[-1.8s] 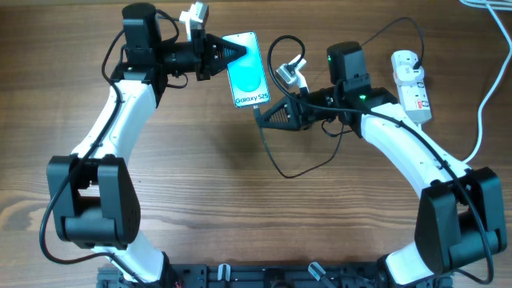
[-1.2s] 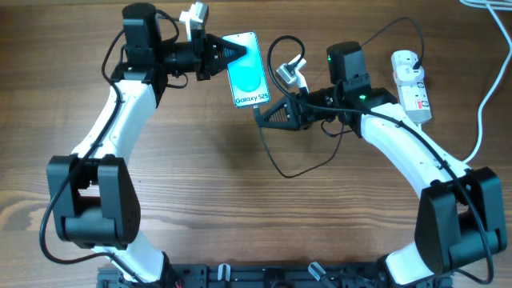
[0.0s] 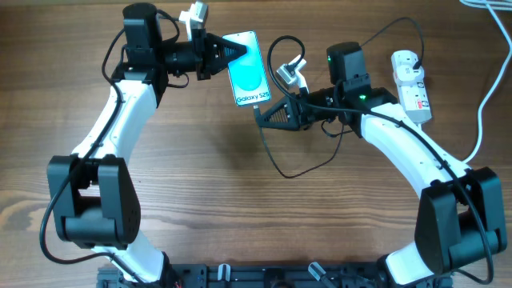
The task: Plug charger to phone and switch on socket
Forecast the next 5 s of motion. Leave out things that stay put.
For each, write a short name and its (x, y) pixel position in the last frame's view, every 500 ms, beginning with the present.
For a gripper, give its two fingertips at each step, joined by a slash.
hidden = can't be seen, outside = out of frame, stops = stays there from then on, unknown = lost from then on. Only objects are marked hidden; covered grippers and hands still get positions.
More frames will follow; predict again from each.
Galaxy S25 phone with turquoise screen: (246, 69) (248, 69) (249, 70) (249, 70) (249, 70) (248, 69) (248, 68) (242, 67) (240, 71) (239, 76) (238, 82)
black charger cable plug: (257, 114) (257, 114) (257, 114) (257, 114) (257, 113) (258, 111) (257, 110) (250, 110) (248, 113) (248, 118) (247, 123)
robot's left gripper: (245, 52)/(245, 52) (248, 53)/(248, 53) (248, 53)/(248, 53) (248, 53)/(248, 53) (247, 53)/(247, 53) (247, 53)/(247, 53) (248, 52)/(248, 51) (244, 52)/(244, 52) (242, 50)/(242, 50) (242, 51)/(242, 51) (237, 72)/(237, 71)
robot's right gripper: (258, 122)/(258, 122) (258, 122)/(258, 122) (258, 122)/(258, 122) (258, 122)/(258, 122) (258, 121)/(258, 122) (260, 118)/(260, 118) (258, 116)/(258, 116) (258, 116)/(259, 117) (250, 121)/(251, 122) (247, 122)/(247, 122) (245, 133)/(245, 133)

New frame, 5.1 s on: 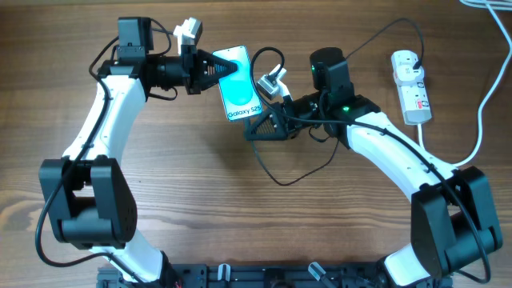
Galaxy S25 phone with turquoise screen: (238, 83) (236, 80) (227, 73) (261, 87) (305, 119) (299, 127) (285, 129) (288, 135) stops
black charger cable plug: (247, 124) (245, 122) (239, 117) (266, 134) (298, 168) (296, 169) (288, 163) (290, 168) stops
robot's left gripper: (238, 71)/(238, 71) (241, 73)/(241, 72) (225, 60)/(225, 59) (265, 74)/(265, 74) (315, 116)/(314, 116) (307, 105)/(307, 105) (288, 119)/(288, 119) (287, 127)/(290, 125) (286, 127)/(291, 124) (284, 128)/(290, 124) (280, 124)/(285, 119)
robot's right gripper: (245, 133)/(245, 133) (246, 133)/(247, 133) (255, 117)/(258, 118) (327, 74)/(337, 73) (404, 78)/(446, 81) (406, 96)/(446, 107) (402, 99)/(440, 112) (400, 105)/(437, 118) (401, 108)/(439, 123) stops

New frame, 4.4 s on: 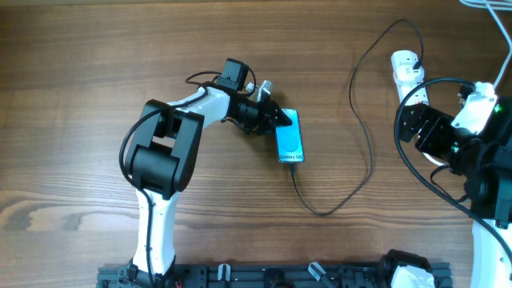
robot's left gripper: (285, 128)/(290, 124) (281, 125)/(286, 120) (278, 119)/(283, 114) (240, 106)/(245, 100) (150, 129)/(174, 118) (119, 191)/(164, 174) (119, 191)/(164, 174) (119, 191)/(164, 174) (119, 193)/(164, 176) (116, 193)/(162, 176) (91, 256)/(147, 258)
robot's right gripper: (400, 110)/(438, 125) (399, 111)/(437, 126) (397, 114)/(436, 131) (417, 117)/(428, 127) (436, 102)/(437, 103) (431, 82)/(431, 82) (426, 83)/(426, 84) (422, 82)/(422, 82) (415, 88)/(416, 88) (441, 91)/(441, 91) (473, 96)/(473, 96)

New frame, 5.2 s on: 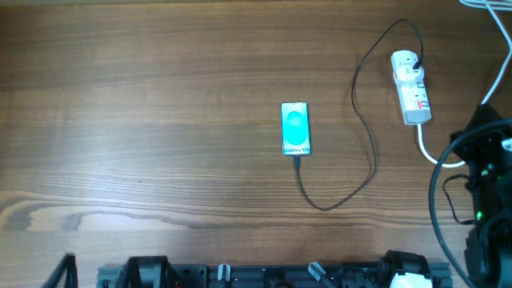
robot's left gripper: (74, 252)/(134, 255) (112, 146)/(159, 145) (143, 153)/(179, 149) (147, 159)/(182, 153) (147, 159)/(182, 153) (147, 159)/(182, 153) (147, 159)/(182, 153) (147, 159)/(182, 153) (147, 159)/(182, 153) (147, 159)/(182, 153) (142, 154)/(178, 150)
robot's right gripper: (484, 106)/(485, 106) (480, 113)/(481, 113) (479, 114)/(479, 115) (449, 108)/(486, 140) (433, 135)/(471, 167) (392, 132)/(425, 143) (384, 145)/(416, 152) (390, 142)/(423, 150) stops

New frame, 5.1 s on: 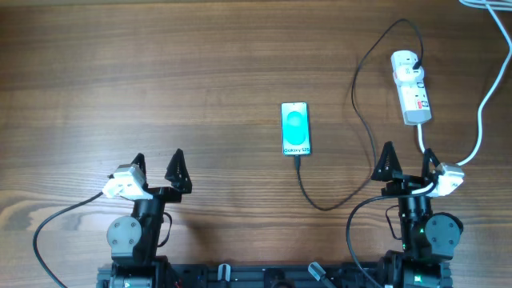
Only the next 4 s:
robot's right gripper: (388, 143)/(426, 149) (389, 143)/(426, 149) (388, 143)/(426, 149) (383, 143)/(421, 148) (366, 148)/(410, 144) stops

